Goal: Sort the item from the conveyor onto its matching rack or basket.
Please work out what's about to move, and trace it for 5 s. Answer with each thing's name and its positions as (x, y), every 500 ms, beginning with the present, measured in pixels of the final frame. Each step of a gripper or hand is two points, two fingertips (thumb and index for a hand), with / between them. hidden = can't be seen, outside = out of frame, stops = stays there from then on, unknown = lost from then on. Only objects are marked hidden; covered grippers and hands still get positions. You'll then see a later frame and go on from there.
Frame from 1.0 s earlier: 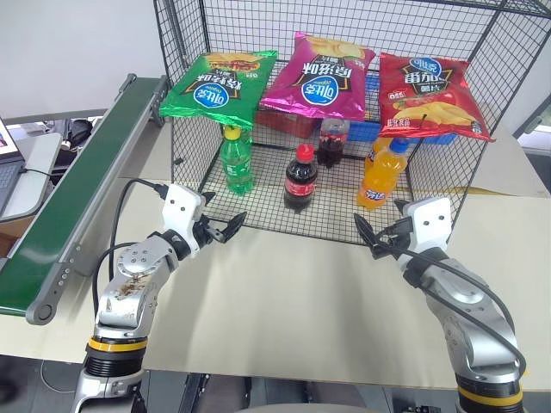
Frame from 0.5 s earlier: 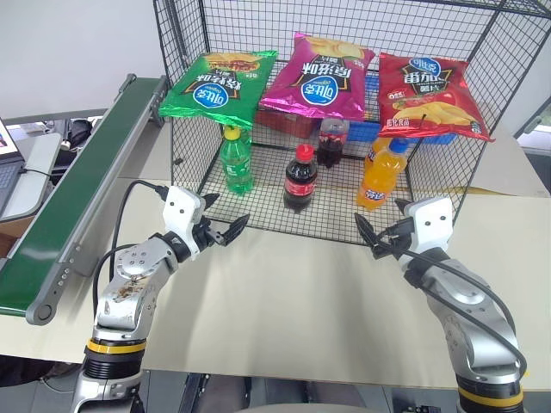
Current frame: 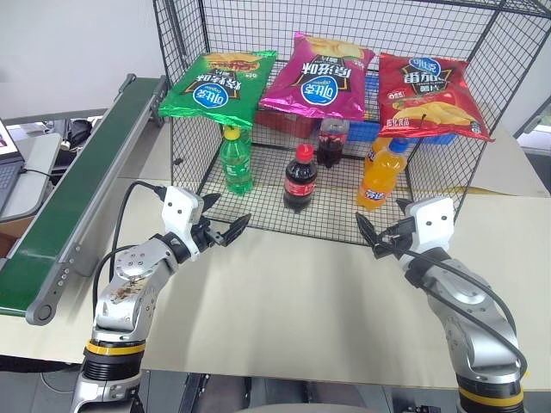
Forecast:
green soda bottle: (237, 162) (237, 162) (166, 83) (140, 75) (114, 67) (94, 92) (73, 118) (52, 149) (35, 186) (22, 216) (142, 201)
green chip bag: (220, 87) (232, 79) (226, 83) stops
left gripper: (221, 194)/(251, 214) (221, 194)/(252, 214) (220, 198)/(251, 218) (164, 190)/(201, 201) (108, 182)/(151, 184) (61, 185)/(106, 182) (19, 188)/(65, 179) (1, 190)/(46, 178) (1, 196)/(39, 182) (0, 200)/(35, 186) (129, 190)/(175, 204)
right gripper: (356, 212)/(396, 200) (356, 212)/(397, 199) (357, 209)/(398, 198) (324, 212)/(356, 187) (291, 214)/(315, 176) (267, 197)/(287, 151) (245, 184)/(263, 134) (237, 178)/(253, 126) (237, 177)/(254, 125) (238, 176)/(256, 124) (274, 221)/(292, 176)
human hand: outside (234, 129)/(251, 138) (129, 26)/(145, 37) (99, 25)/(119, 25) (68, 23)/(93, 12) outside outside outside outside outside outside

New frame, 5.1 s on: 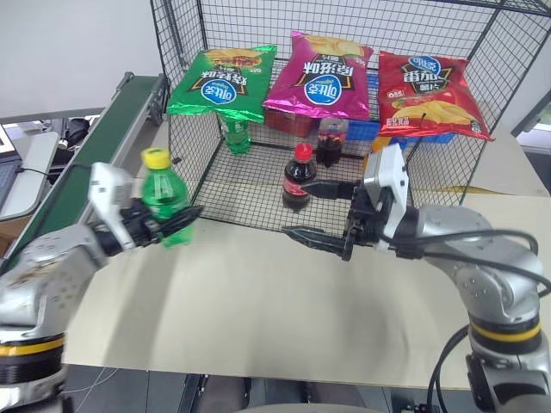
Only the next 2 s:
green soda bottle: (166, 198) (228, 170) (241, 171) stops
left gripper: (155, 188)/(203, 207) (216, 169)/(251, 173) (228, 168)/(261, 171) (230, 160)/(269, 165) (223, 172)/(256, 183)
right gripper: (282, 230)/(300, 187) (274, 204)/(305, 175) (273, 195)/(306, 169) (271, 199)/(303, 170) (278, 202)/(310, 175)

